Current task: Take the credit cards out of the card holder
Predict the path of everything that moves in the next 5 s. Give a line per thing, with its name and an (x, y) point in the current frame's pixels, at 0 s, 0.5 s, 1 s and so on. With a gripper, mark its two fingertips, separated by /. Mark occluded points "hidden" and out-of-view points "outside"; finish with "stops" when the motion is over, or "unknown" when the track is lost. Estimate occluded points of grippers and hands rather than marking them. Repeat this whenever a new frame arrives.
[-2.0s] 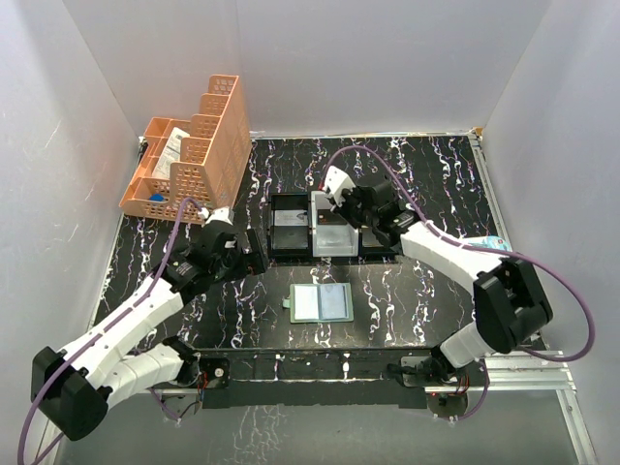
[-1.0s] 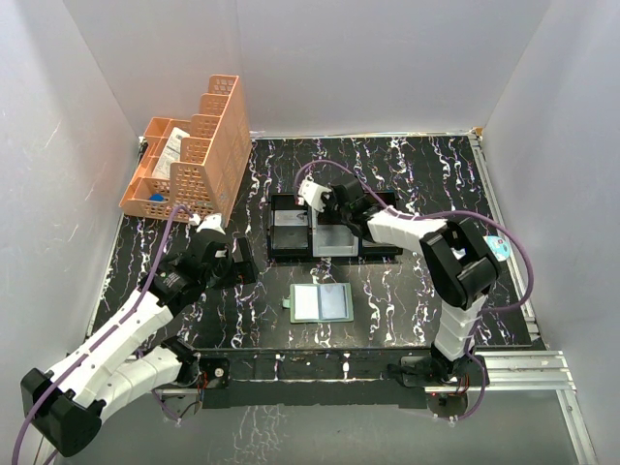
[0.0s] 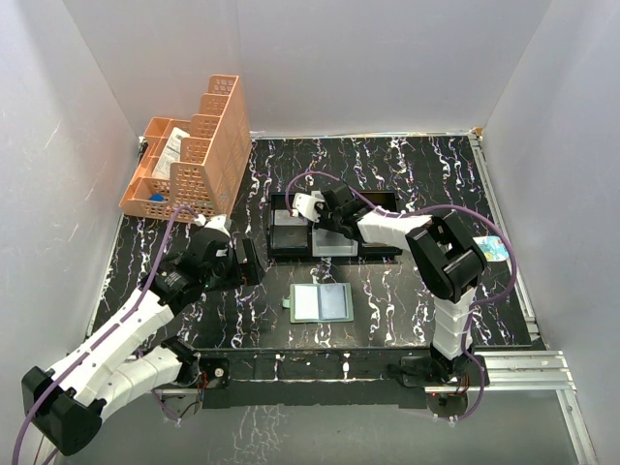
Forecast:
robot's left gripper: (231, 279)/(264, 273) (237, 276)/(269, 270) (257, 262)/(285, 257) (287, 284)/(313, 282) (288, 298)/(314, 296) (289, 304)/(303, 303) (290, 307)/(298, 307) (292, 308)/(295, 308) (292, 308)/(295, 308) (292, 307)/(296, 307) (278, 293)/(300, 288)
robot's right gripper: (331, 222)/(333, 215) (325, 210)/(332, 198) (350, 204)/(387, 200) (342, 265)/(361, 274) (339, 286)/(350, 292) (338, 294)/(347, 299) (337, 294)/(344, 297) (337, 294)/(344, 296) (333, 290)/(340, 293) (311, 292)/(317, 295) (308, 287)/(318, 289)

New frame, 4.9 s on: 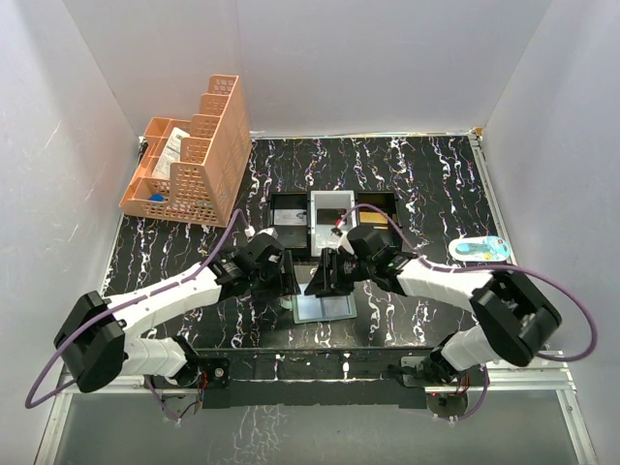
silver card with black stripe: (336, 300) (336, 300) (336, 300) (336, 300) (335, 300) (334, 299) (334, 299) (333, 299) (327, 299) (313, 301) (310, 301)
robot's left gripper: (277, 295)/(299, 291) (297, 295)/(319, 291) (294, 297)/(317, 295) (294, 303)/(308, 302) (293, 303)/(303, 303) (293, 303)/(301, 303) (294, 303)/(301, 303) (294, 303)/(301, 303) (293, 302)/(301, 302) (279, 293)/(293, 291) (293, 293)/(309, 292)
robot's right gripper: (305, 292)/(315, 294) (333, 279)/(346, 283) (329, 284)/(346, 289) (329, 286)/(343, 289) (334, 290)/(346, 293) (336, 292)/(342, 294) (334, 295)/(337, 295) (328, 291)/(332, 292) (318, 296)/(322, 297) (308, 296)/(316, 298) (318, 290)/(328, 293)

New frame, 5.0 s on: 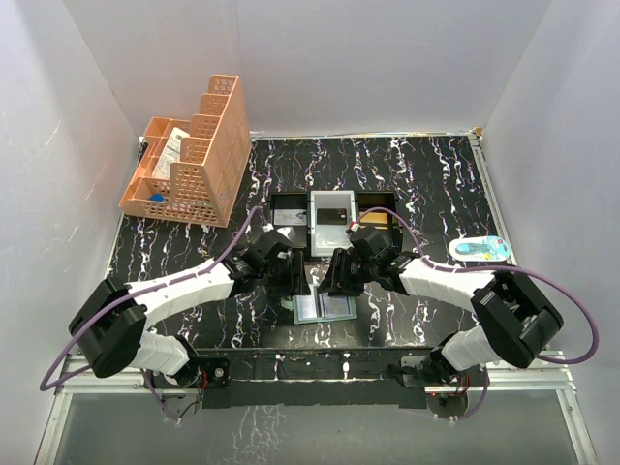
robot's left gripper: (294, 293)/(309, 292) (303, 298)/(313, 297) (303, 303)/(309, 302) (303, 303)/(308, 302) (300, 303)/(306, 303) (300, 304)/(304, 304) (303, 305)/(304, 305) (303, 305)/(304, 305) (301, 305)/(303, 305) (299, 304)/(303, 303) (302, 298)/(313, 298)

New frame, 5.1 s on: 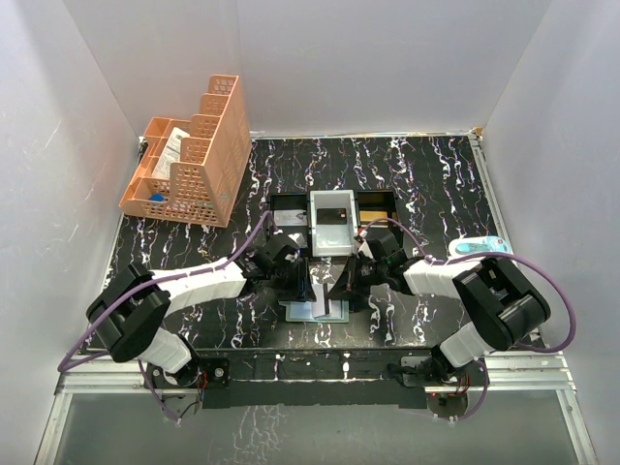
silver card with black stripe: (320, 299) (320, 299) (319, 299) (321, 296) (322, 283) (316, 255) (294, 230) (282, 223) hidden hidden hidden
robot's left gripper: (306, 300)/(314, 299) (307, 305)/(309, 304) (307, 304)/(309, 304) (307, 304)/(308, 304) (279, 296)/(296, 295) (236, 278)/(269, 270) (209, 270)/(243, 261) (204, 266)/(240, 259) (203, 266)/(238, 260) (201, 265)/(236, 259) (199, 262)/(235, 255)
robot's right gripper: (328, 295)/(329, 296) (323, 293)/(327, 295) (318, 299)/(322, 301) (321, 293)/(322, 294) (323, 280)/(325, 280) (328, 254)/(330, 253) (295, 219)/(296, 217) (284, 217)/(284, 216) stops

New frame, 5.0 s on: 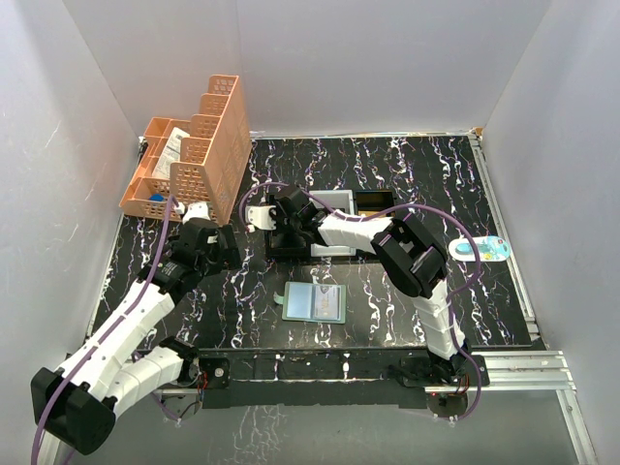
robot's left gripper: (199, 262)/(235, 255) (200, 262)/(235, 255) (200, 263)/(235, 256) (200, 263)/(236, 256) (209, 257)/(244, 252) (269, 272)/(291, 271) (292, 284)/(312, 284) (303, 293)/(320, 293) (309, 300)/(317, 299) stops
robot's right gripper: (285, 218)/(285, 212) (288, 220)/(288, 208) (289, 228)/(290, 209) (279, 206)/(291, 179) (313, 206)/(347, 199) (325, 270)/(340, 271) (330, 289)/(338, 290) (332, 291)/(339, 292) (331, 294)/(336, 295) (328, 293)/(334, 294) (327, 295)/(332, 296)

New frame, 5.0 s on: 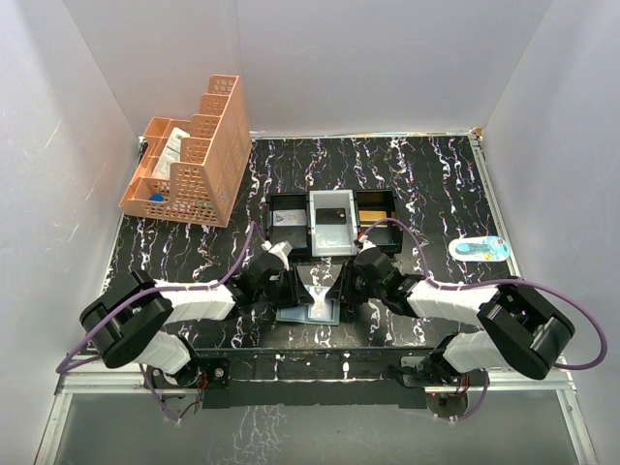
pale printed card: (321, 303) (318, 303) (316, 303) (314, 303) (312, 303) (311, 303) (307, 303) (304, 304) (309, 303) stops
robot's left gripper: (309, 301)/(313, 300) (309, 301)/(310, 301) (304, 300)/(305, 299) (302, 300)/(303, 300) (301, 301)/(303, 300) (302, 303)/(303, 303) (297, 302)/(298, 301) (293, 305)/(294, 304) (297, 307)/(302, 306) (307, 303)/(309, 303) (298, 300)/(299, 300)
robot's right gripper: (326, 296)/(331, 297) (325, 295)/(330, 296) (324, 294)/(329, 295) (324, 295)/(331, 295) (312, 297)/(320, 298) (314, 295)/(320, 297) (313, 295)/(319, 296) (314, 295)/(322, 296) (311, 300)/(318, 300) (314, 298)/(321, 299) (314, 292)/(323, 293)

